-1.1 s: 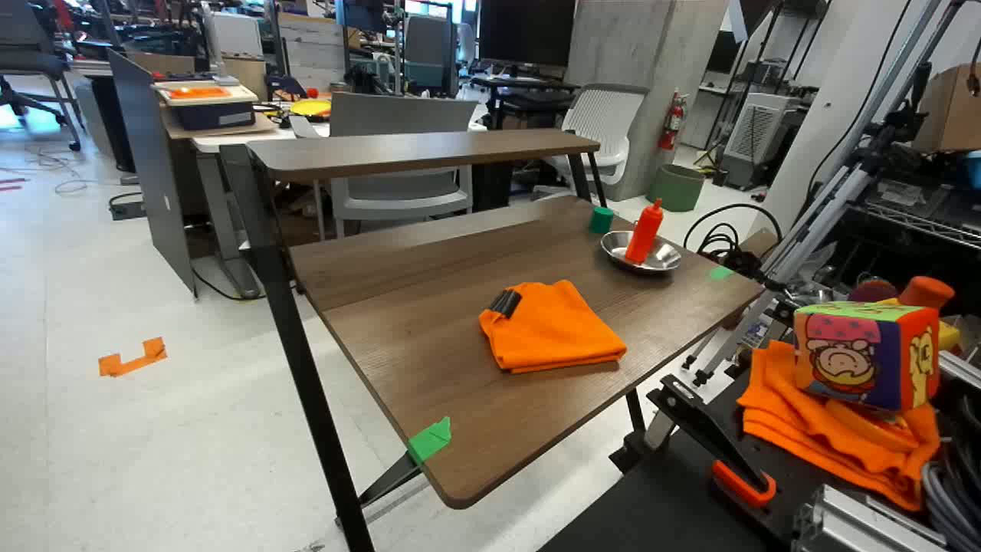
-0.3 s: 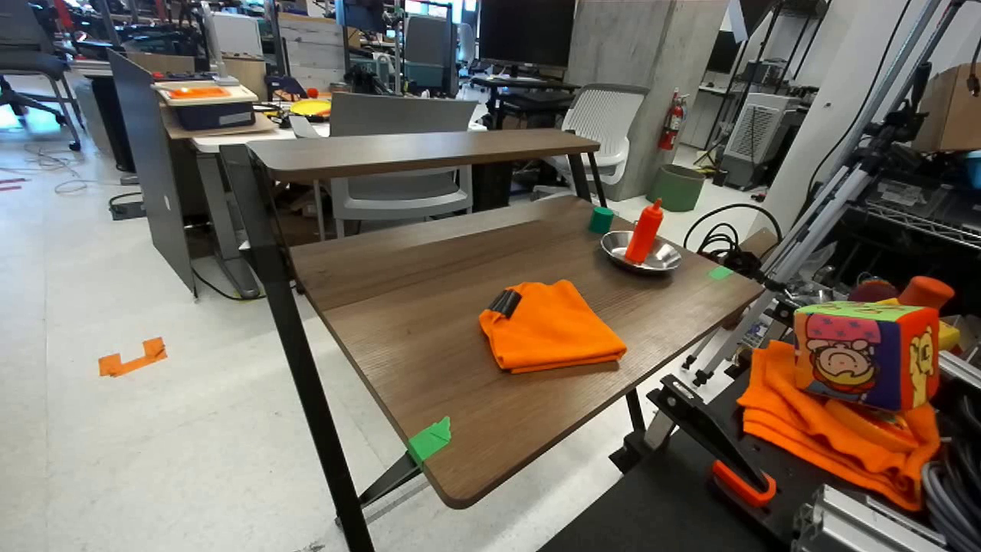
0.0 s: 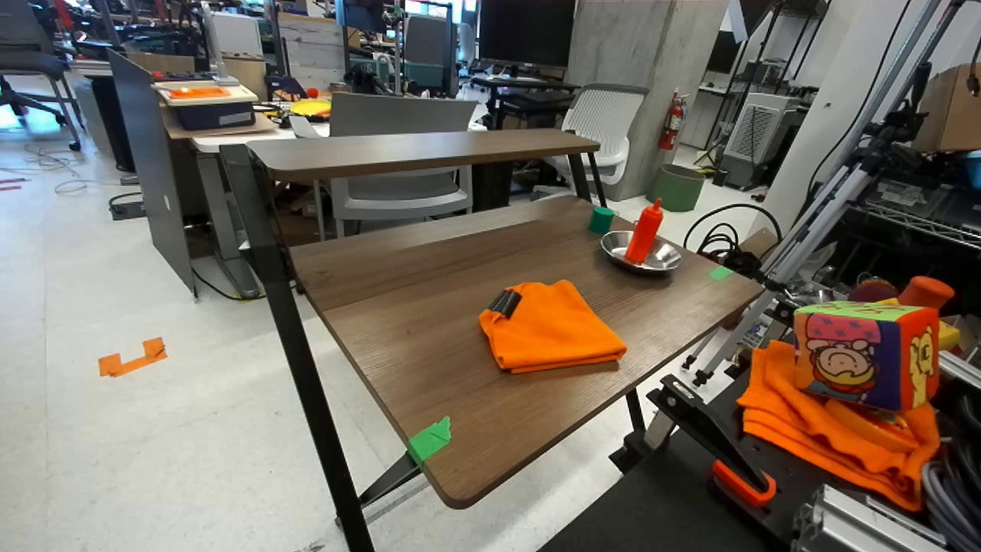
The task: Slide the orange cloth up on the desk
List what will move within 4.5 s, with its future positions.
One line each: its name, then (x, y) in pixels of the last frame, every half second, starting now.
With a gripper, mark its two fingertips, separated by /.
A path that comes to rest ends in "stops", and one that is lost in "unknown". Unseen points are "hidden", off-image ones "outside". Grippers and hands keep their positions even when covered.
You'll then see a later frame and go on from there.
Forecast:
folded orange cloth: (552, 327) (552, 327) (552, 327) (552, 327) (552, 327) (552, 327) (510, 284) (478, 253) (463, 245) (457, 245)
gripper: outside outside (687, 100)/(638, 102) (611, 193)/(559, 201) (580, 278)/(528, 292) (561, 321)/(509, 336) (523, 293)/(469, 301) (494, 258)/(442, 263) (470, 242)/(418, 249) (460, 226)/(406, 235)

